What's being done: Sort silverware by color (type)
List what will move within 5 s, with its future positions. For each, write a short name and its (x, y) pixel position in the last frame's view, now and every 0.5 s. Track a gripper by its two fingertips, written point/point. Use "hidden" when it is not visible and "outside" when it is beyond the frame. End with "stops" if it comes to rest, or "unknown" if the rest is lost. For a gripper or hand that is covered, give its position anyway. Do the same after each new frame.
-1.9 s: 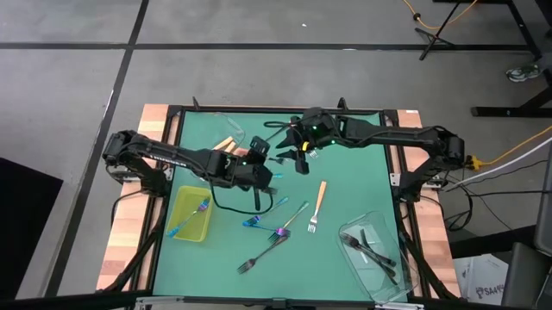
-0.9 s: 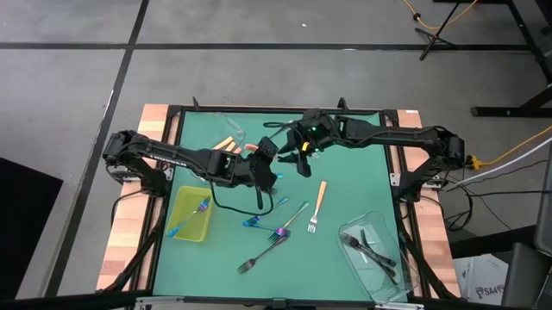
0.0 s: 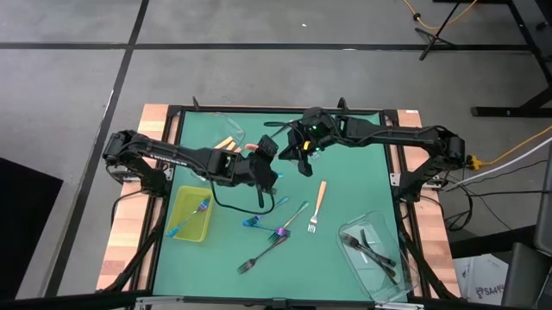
wooden-handled fork: (267, 152) (268, 149) (272, 141) (274, 135) (267, 130) (260, 140) (258, 148) stops
robot's left gripper: (276, 151)/(275, 153) (277, 150)/(275, 154) (277, 156)/(275, 159) (248, 153)/(248, 158) (227, 147)/(228, 152) (245, 143)/(247, 149) (250, 147)/(251, 152) (249, 143)/(250, 149) stops
robot's right gripper: (279, 159)/(279, 159) (279, 157)/(279, 157) (283, 147)/(283, 147) (286, 137)/(286, 137) (273, 135)/(273, 135) (263, 143)/(263, 143) (261, 150)/(261, 150) stops

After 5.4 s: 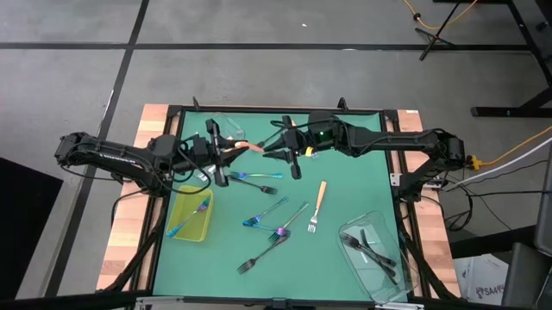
wooden-handled fork: (259, 150) (251, 134) (232, 117) (215, 117) (215, 133) (216, 149) (217, 159) stops
robot's left gripper: (247, 142)/(248, 145) (241, 127)/(242, 130) (226, 101)/(228, 103) (212, 108)/(214, 110) (220, 122)/(221, 124) (225, 135)/(226, 136) (225, 141)/(227, 142) (228, 141)/(230, 143) stops
robot's right gripper: (263, 156)/(263, 152) (285, 142)/(285, 135) (303, 149)/(304, 141) (299, 153)/(300, 146) stops

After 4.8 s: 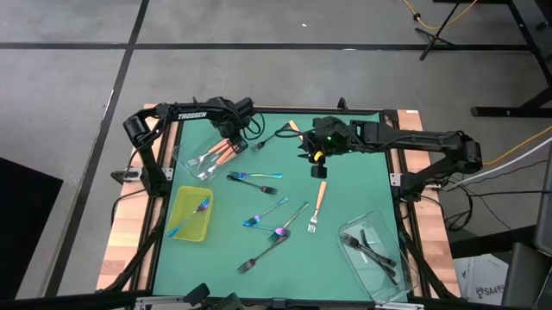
robot's left gripper: (232, 138)/(235, 142) (226, 138)/(230, 143) (232, 141)/(235, 146) (250, 157)/(252, 163) (255, 166)/(257, 172) (264, 174)/(265, 181) (268, 193)/(268, 200) (266, 218)/(265, 225) (267, 224)/(266, 231) stops

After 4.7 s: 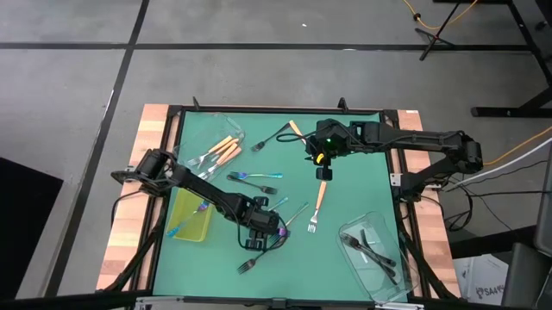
iridescent fork: (267, 228) (267, 228) (267, 227) (269, 227) (265, 227) hidden hidden hidden hidden (188, 220) (188, 220)
robot's left gripper: (266, 226)/(265, 233) (266, 228)/(266, 231) (266, 229)/(266, 229) (268, 229)/(268, 229) (266, 227)/(266, 227) (245, 221)/(245, 221) (230, 213)/(230, 213) (210, 212)/(210, 213) (188, 218)/(189, 218) (185, 215)/(185, 215) (190, 214)/(191, 215)

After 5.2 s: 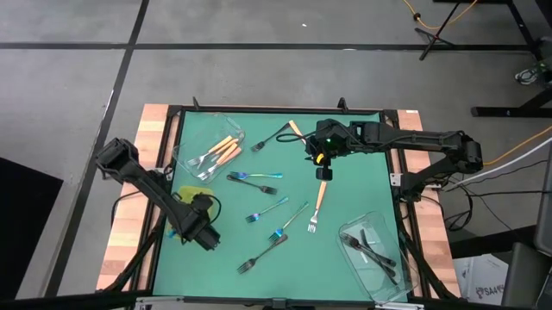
robot's left gripper: (190, 215)/(190, 215) (187, 216)/(188, 216) (187, 216)/(188, 217) (187, 215)/(190, 219) (191, 219)/(195, 223) (189, 218)/(193, 221) (203, 213)/(207, 216) (218, 203)/(222, 206) stops
robot's right gripper: (306, 158)/(307, 152) (306, 158)/(307, 152) (306, 158)/(307, 152) (306, 158)/(307, 152) (306, 158)/(307, 152) (306, 158)/(307, 152) (306, 174)/(304, 167) (309, 196)/(305, 189) (323, 211)/(319, 205) (322, 203)/(318, 198) (323, 198)/(318, 194)

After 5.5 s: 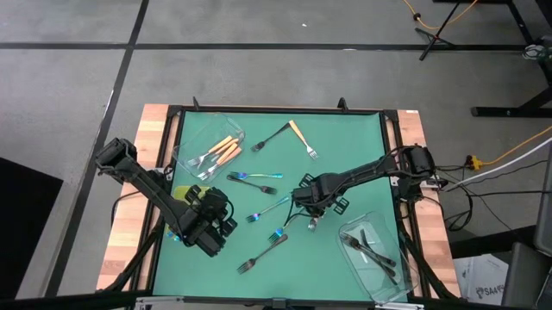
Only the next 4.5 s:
wooden-handled fork: (317, 207) (317, 206) (315, 205) (306, 204) (287, 203) (272, 202) (267, 201) (263, 198) (259, 196) (259, 196)
robot's left gripper: (222, 199)/(226, 203) (222, 199)/(226, 203) (222, 200)/(226, 203) (223, 200)/(226, 203) (227, 199)/(231, 202) (234, 198)/(238, 201) (235, 194)/(239, 197) (247, 197)/(251, 200) (253, 197)/(256, 200) (252, 200)/(256, 202)
robot's right gripper: (324, 196)/(319, 193) (325, 197)/(321, 193) (324, 196)/(322, 195) (317, 196)/(315, 195) (297, 195)/(296, 193) (281, 192)/(280, 191) (274, 199)/(272, 198) (261, 190)/(260, 188) stops

